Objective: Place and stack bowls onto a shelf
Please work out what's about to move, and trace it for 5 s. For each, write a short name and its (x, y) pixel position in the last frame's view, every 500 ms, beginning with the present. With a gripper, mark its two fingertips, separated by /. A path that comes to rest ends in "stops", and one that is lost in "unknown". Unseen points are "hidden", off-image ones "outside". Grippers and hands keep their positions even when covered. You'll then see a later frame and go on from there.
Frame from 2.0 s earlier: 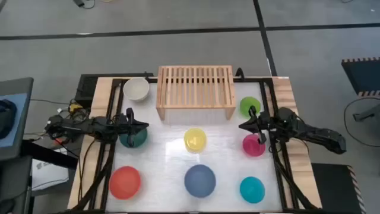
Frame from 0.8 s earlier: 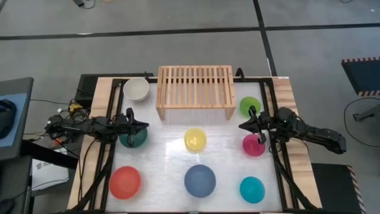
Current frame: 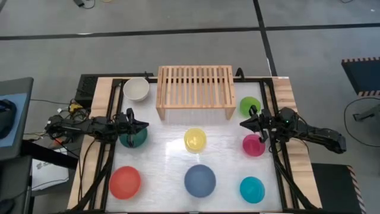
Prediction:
robot's left gripper: (149, 125)/(149, 125) (148, 113)/(149, 116) (153, 106)/(156, 113) (153, 99)/(157, 106) (149, 89)/(154, 95) (155, 85)/(160, 90) (166, 68)/(171, 75) (171, 79)/(175, 86) (172, 89)/(175, 96) (176, 100)/(178, 107) (182, 120)/(184, 128)
robot's right gripper: (240, 124)/(239, 123) (241, 104)/(241, 103) (257, 89)/(262, 88) (254, 101)/(261, 100) (254, 107)/(260, 106) (256, 105)/(257, 105) (256, 106)/(257, 105) (258, 103)/(258, 103) (256, 104)/(257, 104) (252, 106)/(255, 105) (250, 107)/(258, 106)

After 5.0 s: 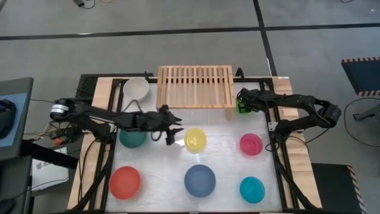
yellow bowl: (195, 140) (195, 140) (195, 140) (194, 140) (188, 144) (186, 136) (178, 96) (176, 82) (178, 84) (178, 85) (179, 87)
robot's left gripper: (182, 120)/(184, 128) (187, 124)/(190, 132) (186, 128)/(188, 135) (187, 132)/(188, 136) (187, 135)/(188, 135) (188, 128)/(188, 128) (173, 81)/(173, 81) (171, 72)/(171, 72) (173, 73)/(175, 76) (168, 82)/(172, 88) (162, 104)/(164, 110)
robot's right gripper: (250, 107)/(258, 106) (247, 107)/(256, 105) (245, 103)/(253, 102) (244, 104)/(252, 102) (244, 103)/(252, 102) (246, 102)/(254, 101) (248, 104)/(257, 103) (248, 104)/(256, 103) (248, 106)/(257, 106) (251, 107)/(256, 107) (261, 107)/(261, 107)

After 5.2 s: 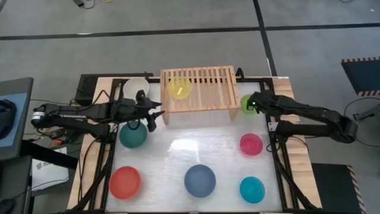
lime green bowl: (250, 105) (246, 81) (219, 73) (191, 77) (183, 83) stops
robot's left gripper: (163, 104)/(165, 111) (166, 109)/(168, 115) (168, 108)/(170, 114) (169, 106)/(171, 111) (167, 104)/(169, 108) (166, 105)/(167, 109) (170, 113)/(171, 118) (173, 120)/(173, 125) (181, 122)/(182, 128) stops
robot's right gripper: (261, 103)/(262, 103) (268, 79)/(268, 79) (226, 68)/(226, 68) (197, 68)/(197, 68) (191, 73)/(192, 72) (199, 77)/(205, 71) (220, 102)/(227, 96) (234, 124)/(241, 118) (246, 136)/(252, 131) (251, 139)/(257, 134) (251, 132)/(258, 128)

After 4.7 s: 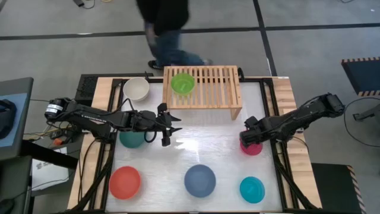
pink bowl: (251, 144) (250, 141) (243, 143) (219, 132) (204, 118) (194, 108) (190, 102) (187, 96) (184, 90) (182, 78) (182, 77)
robot's left gripper: (181, 121)/(182, 128) (181, 120)/(182, 127) (181, 120)/(182, 127) (187, 122)/(188, 129) (185, 113)/(188, 120) (185, 109)/(188, 117) (178, 102)/(181, 106) (179, 100)/(179, 100) (177, 78)/(177, 78) (177, 68)/(177, 68) (178, 68)/(179, 68)
robot's right gripper: (250, 136)/(257, 132) (250, 134)/(255, 129) (249, 137)/(249, 137) (227, 125)/(227, 125) (213, 109)/(214, 109) (203, 103)/(204, 102) (200, 104)/(201, 104) (195, 110)/(200, 105) (212, 100)/(221, 93) (221, 108)/(230, 101) (221, 115)/(229, 108)

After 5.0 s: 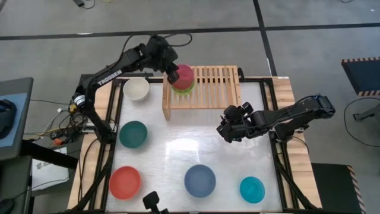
pink bowl: (182, 77) (178, 84) stops
turquoise bowl: (252, 190) (252, 190) (252, 190) (252, 190) (252, 189) (249, 185) (237, 162) (209, 135) (196, 110) (184, 86) (178, 83)
robot's left gripper: (178, 68)/(179, 68) (177, 74)/(178, 75) (175, 70)/(178, 76) (180, 104)/(180, 110) (173, 116)/(174, 122) (173, 116)/(175, 122) (173, 118)/(175, 124) (173, 116)/(175, 123) (178, 116)/(180, 123) (181, 117)/(184, 123) (171, 115)/(174, 121)
robot's right gripper: (221, 115)/(229, 108) (222, 118)/(229, 111) (229, 128)/(235, 120) (247, 173)/(249, 163) (251, 178)/(253, 171) (248, 175)/(248, 174) (239, 151)/(240, 151) (214, 125)/(215, 125) (206, 103)/(207, 103) (191, 73)/(191, 72) (183, 74)/(184, 73)

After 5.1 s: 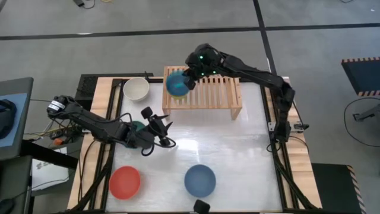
dark green bowl: (133, 134) (133, 134) (133, 134) (133, 134) (133, 134) (133, 134) (139, 133) (157, 135) (183, 132) (198, 129) (199, 125)
robot's left gripper: (170, 115)/(173, 121) (153, 109)/(157, 115) (149, 121)/(152, 126) (131, 121)/(135, 125) (127, 118)/(131, 122) (130, 119)/(133, 123) (133, 124)/(133, 124) (151, 121)/(151, 121) (178, 118)/(178, 118) (192, 115)/(192, 115) (193, 114)/(193, 114)
robot's right gripper: (183, 75)/(184, 73) (189, 77)/(194, 70) (200, 106)/(203, 98) (209, 130)/(213, 121) (210, 131)/(215, 122) (210, 132)/(215, 123) (211, 132)/(215, 123) (208, 131)/(212, 122) (204, 128)/(207, 118) (203, 123)/(208, 113) (208, 111)/(208, 110)

